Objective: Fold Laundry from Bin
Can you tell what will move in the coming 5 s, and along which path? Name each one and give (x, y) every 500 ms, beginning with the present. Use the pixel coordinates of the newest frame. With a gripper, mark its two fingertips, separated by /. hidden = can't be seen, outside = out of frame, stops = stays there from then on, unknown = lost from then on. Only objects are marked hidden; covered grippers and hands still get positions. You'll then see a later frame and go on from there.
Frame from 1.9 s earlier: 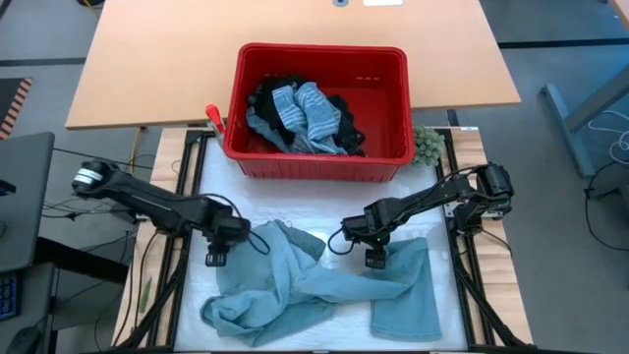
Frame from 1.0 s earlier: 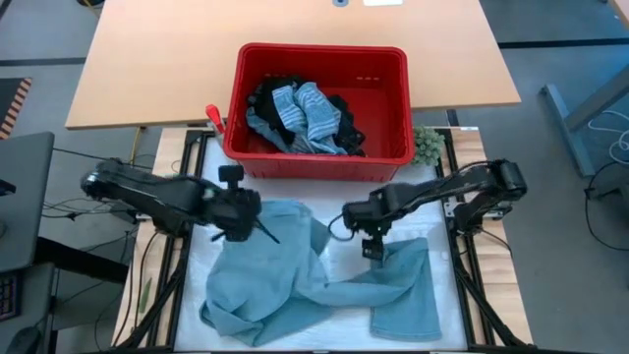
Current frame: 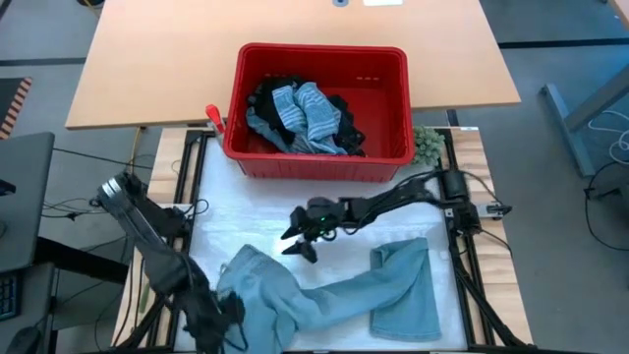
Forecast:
light blue jeans: (321, 301) (317, 303) (315, 293) (316, 287) (319, 283) (320, 279) (321, 282) (322, 286) (327, 279) (325, 238) (325, 241)
robot's left gripper: (217, 352)/(217, 352) outside (210, 349)/(210, 349) (249, 252)/(249, 252) (226, 294)/(226, 294) (232, 314)/(232, 314) (237, 324)/(237, 324) (234, 332)/(234, 332) (255, 321)/(255, 321) (245, 252)/(245, 252) (229, 251)/(229, 251)
robot's right gripper: (283, 255)/(282, 241) (259, 277)/(256, 263) (275, 263)/(275, 262) (304, 183)/(304, 183) (308, 252)/(308, 244) (305, 245)/(305, 224) (266, 226)/(271, 207) (246, 229)/(253, 213) (270, 216)/(271, 214) (302, 130)/(303, 129) (315, 152)/(315, 150)

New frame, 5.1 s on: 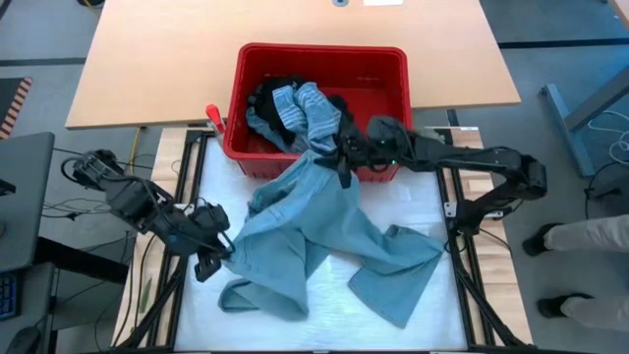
light blue jeans: (325, 244) (328, 259) (330, 259) (331, 259) (331, 260) (331, 260) (332, 260) (335, 261) (337, 266) stops
robot's left gripper: (230, 256)/(230, 256) (228, 270)/(228, 270) (214, 297)/(218, 312) (275, 246)/(285, 260) (280, 248)/(284, 265) (276, 246)/(280, 262) (284, 250)/(285, 251) (310, 261)/(311, 261) (323, 276)/(323, 276) (325, 289)/(325, 289) (317, 280)/(317, 280)
robot's right gripper: (316, 158)/(316, 157) (328, 197)/(328, 196) (338, 229)/(338, 228) (335, 228)/(336, 226) (335, 231)/(336, 229) (335, 231)/(335, 229) (334, 215)/(334, 212) (341, 206)/(340, 200) (353, 226)/(348, 209) (379, 243)/(376, 234) (398, 266)/(392, 256)

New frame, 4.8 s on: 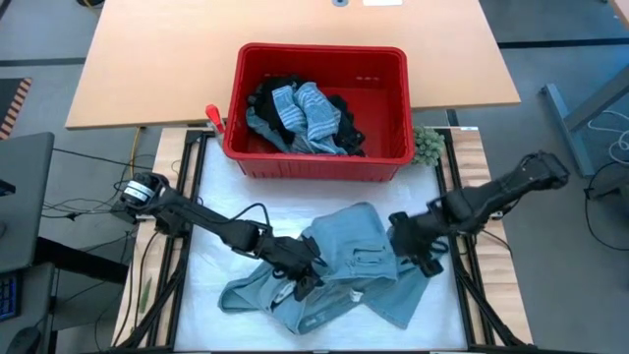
light blue jeans: (339, 268) (339, 268) (339, 268) (339, 268) (339, 269) (337, 271) (336, 272) (337, 270) (337, 262) (336, 239) (334, 230)
robot's left gripper: (324, 285)/(324, 285) (318, 271)/(318, 271) (318, 270)/(318, 270) (318, 271)/(318, 271) (318, 275)/(318, 280) (297, 302)/(294, 313) (280, 313)/(276, 324) (284, 306)/(277, 318) (288, 288)/(287, 289) (266, 198)/(266, 199) (281, 191)/(281, 192)
robot's right gripper: (403, 265)/(396, 254) (395, 267)/(390, 259) (408, 269)/(399, 262) (400, 269)/(386, 258) (387, 271)/(382, 265) (392, 267)/(391, 265) (392, 266)/(391, 265) (390, 264)/(389, 262) (391, 254)/(391, 252) (393, 182)/(393, 180) (371, 164)/(372, 162)

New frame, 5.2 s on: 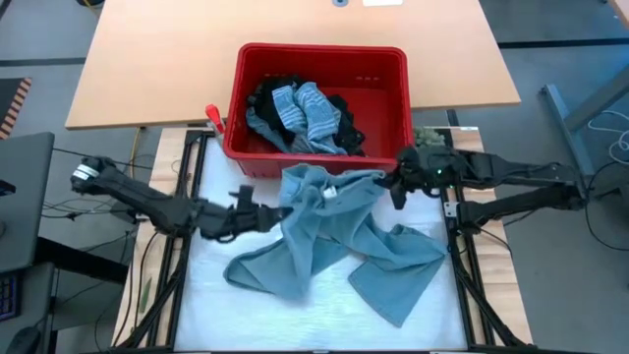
light blue jeans: (335, 239) (335, 220) (327, 218) (319, 217) (316, 181) (324, 200) (325, 204) stops
robot's left gripper: (294, 208)/(294, 209) (272, 183)/(272, 183) (253, 158)/(253, 158) (260, 221)/(259, 221) (246, 96)/(246, 96) (308, 123)/(308, 123) (340, 136)/(340, 136) (339, 131)/(339, 131) (340, 133)/(340, 134) (340, 135)/(340, 135) (340, 139)/(341, 140)
robot's right gripper: (373, 181)/(374, 180) (365, 136)/(365, 136) (359, 129)/(359, 129) (385, 190)/(382, 189) (348, 83)/(349, 83) (340, 105)/(341, 105) (336, 115)/(336, 115) (344, 120)/(343, 117) (341, 126)/(339, 120) (330, 131)/(334, 122) (320, 136)/(326, 126)

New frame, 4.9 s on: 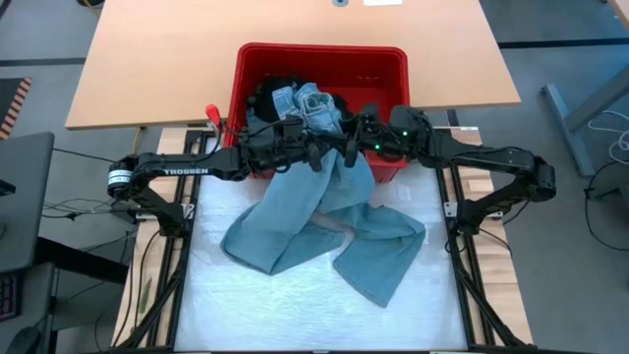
light blue jeans: (325, 205) (326, 204) (368, 187) (363, 201) (361, 201) (358, 191) (332, 171) (282, 150) (278, 190) (288, 174) (282, 142)
robot's left gripper: (340, 138)/(340, 138) (338, 142)/(341, 147) (270, 116)/(262, 128) (323, 176)/(316, 203) (338, 168)/(330, 195) (330, 161)/(330, 163) (307, 129)/(307, 129) (230, 121)/(230, 122) (231, 132)/(230, 132) (252, 91)/(251, 92) (226, 39)/(225, 39)
robot's right gripper: (320, 137)/(326, 126) (336, 120)/(337, 117) (426, 138)/(423, 131) (401, 130)/(399, 124) (387, 121)/(385, 116) (407, 124)/(404, 118) (423, 112)/(415, 85) (382, 83)/(384, 73) (307, 160)/(307, 160) (338, 191)/(338, 191) (334, 141)/(334, 141)

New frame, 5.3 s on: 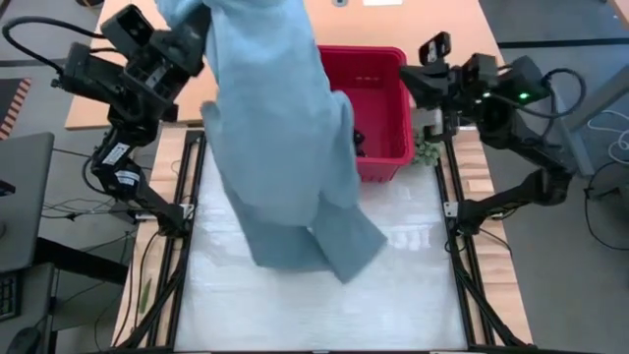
light blue jeans: (279, 123) (261, 117) (256, 116) (271, 104) (270, 105) (274, 111) (255, 117) (252, 120) (254, 120) (255, 120) (261, 118)
robot's right gripper: (382, 76)/(382, 76) (334, 131)/(334, 131) (281, 146)/(281, 146) (295, 57)/(295, 56) (280, 138)/(280, 138) (324, 82)/(324, 82) (308, 155)/(308, 155) (363, 120)/(363, 120) (303, 135)/(303, 134) (274, 156)/(274, 156) (260, 158)/(260, 158)

